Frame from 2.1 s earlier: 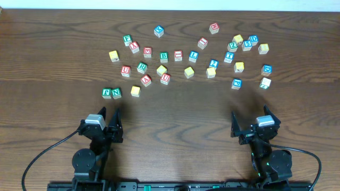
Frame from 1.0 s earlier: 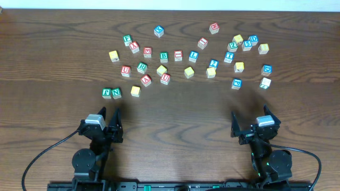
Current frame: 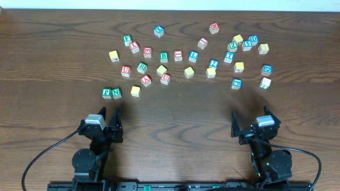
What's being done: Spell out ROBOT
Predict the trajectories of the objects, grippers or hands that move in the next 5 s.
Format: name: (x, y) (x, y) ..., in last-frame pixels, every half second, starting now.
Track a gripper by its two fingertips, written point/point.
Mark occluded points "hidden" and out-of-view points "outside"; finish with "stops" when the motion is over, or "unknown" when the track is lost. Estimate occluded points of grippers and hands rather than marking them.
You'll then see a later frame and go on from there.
robot's left gripper: (106, 108)/(118, 109) (106, 108)/(118, 109) (106, 108)/(118, 109) (106, 108)/(118, 109) (106, 108)/(118, 109) (106, 108)/(118, 109) (106, 108)/(118, 109) (106, 108)/(118, 109) (107, 112)/(118, 113) (112, 87)/(123, 86) (111, 55)/(123, 56)

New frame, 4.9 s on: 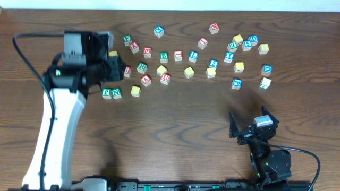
robot's left gripper: (113, 66)/(124, 66) (125, 53)/(136, 56) (133, 62)/(143, 65) (136, 60)/(148, 64) (137, 65)/(149, 70) (140, 67)/(146, 69) (138, 55)/(144, 57) (124, 71)/(132, 71) (151, 110)/(157, 110) (148, 107)/(154, 106) (149, 106)/(156, 106)

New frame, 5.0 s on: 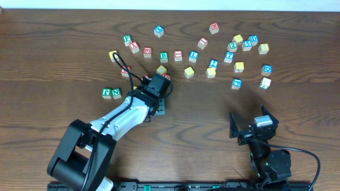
robot's left gripper: (149, 106)/(156, 106) (150, 107)/(156, 107) (150, 107)/(156, 107) (147, 107)/(159, 108) (123, 73)/(143, 77) (123, 87)/(142, 90) (126, 86)/(144, 89) (127, 88)/(145, 91) (128, 90)/(145, 93) (131, 90)/(143, 92) (131, 90)/(142, 92)

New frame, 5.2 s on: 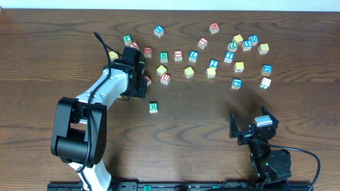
robot's left gripper: (131, 91)/(142, 92) (134, 91)/(140, 92) (132, 85)/(139, 86) (125, 77)/(133, 77) (159, 100)/(166, 101) (163, 105)/(170, 106) stops

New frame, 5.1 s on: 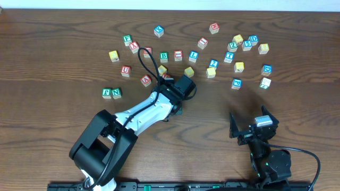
robot's left gripper: (162, 107)/(168, 107) (159, 111)/(168, 111) (159, 111)/(168, 111) (160, 104)/(170, 104) (154, 97)/(170, 100) (159, 48)/(181, 51) (150, 55)/(172, 54) (155, 61)/(175, 60) (155, 60)/(175, 59) (156, 57)/(170, 56) (156, 60)/(170, 60)

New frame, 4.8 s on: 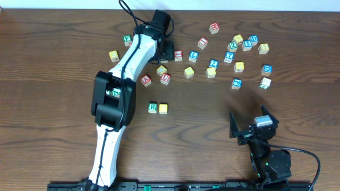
robot's left gripper: (156, 57)/(170, 56) (157, 57)/(170, 57) (158, 58)/(166, 58) (154, 56)/(164, 57) (155, 56)/(163, 57) (158, 49)/(163, 50) (141, 71)/(149, 72) (161, 106)/(167, 106) (176, 113)/(182, 114) (175, 111)/(181, 112) (171, 110)/(177, 111)

